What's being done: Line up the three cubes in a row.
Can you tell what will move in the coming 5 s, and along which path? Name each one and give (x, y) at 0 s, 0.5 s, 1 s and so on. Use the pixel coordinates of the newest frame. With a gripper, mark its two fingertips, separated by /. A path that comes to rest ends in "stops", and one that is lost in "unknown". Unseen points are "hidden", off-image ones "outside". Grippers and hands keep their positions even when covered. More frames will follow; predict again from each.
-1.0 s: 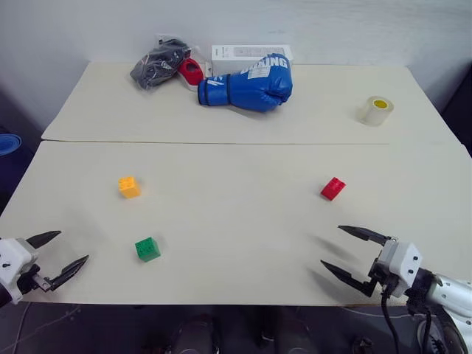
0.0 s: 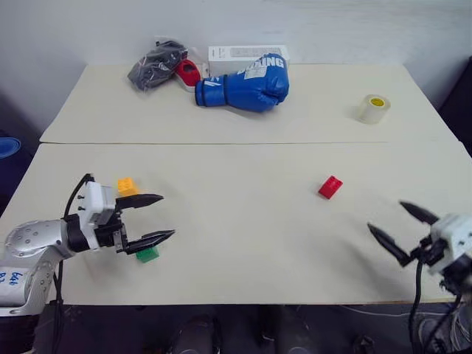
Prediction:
red cube: (330, 187) (336, 188) (303, 211) (293, 212) (287, 213) (290, 214) (288, 213) (294, 215) (291, 214) stops
green cube: (146, 251) (150, 248) (148, 249) (148, 249) (149, 249) (151, 246) (150, 248) (211, 216) (246, 209) (241, 210) (240, 210)
yellow cube: (128, 188) (132, 185) (130, 187) (130, 187) (131, 186) (134, 184) (131, 186) (140, 182) (135, 184) stops
left gripper: (164, 198)/(176, 231) (178, 198)/(187, 234) (180, 200)/(189, 236) (162, 200)/(174, 233) (121, 211)/(138, 239) (88, 240)/(106, 265) (152, 238)/(156, 258) (213, 206)/(215, 225) (249, 200)/(249, 215) (232, 203)/(232, 227) (163, 203)/(175, 229)
right gripper: (399, 201)/(367, 223) (341, 175)/(324, 195) (299, 200)/(299, 218) (291, 193)/(293, 221) (299, 190)/(300, 228) (315, 216)/(315, 259) (311, 213)/(310, 257) (333, 211)/(325, 254) (336, 211)/(322, 252) (332, 204)/(317, 245) (323, 203)/(310, 243)

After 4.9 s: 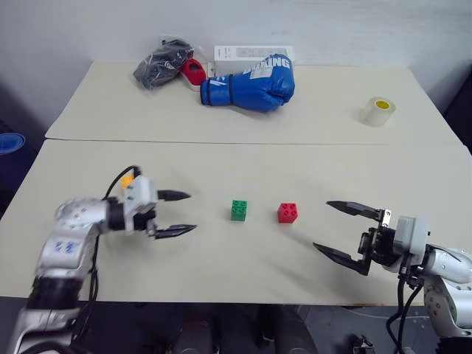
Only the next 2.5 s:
yellow cube: (131, 185) (140, 182) (137, 183) (136, 182) (159, 189) (200, 209)
left gripper: (191, 195)/(197, 226) (53, 235)/(86, 240) (99, 194)/(131, 190) (124, 177)/(148, 174) (155, 182)/(168, 188) (205, 201)/(205, 218)
right gripper: (326, 203)/(313, 243) (312, 203)/(299, 243) (306, 195)/(292, 235) (301, 189)/(286, 228) (304, 192)/(289, 230) (317, 202)/(302, 239)

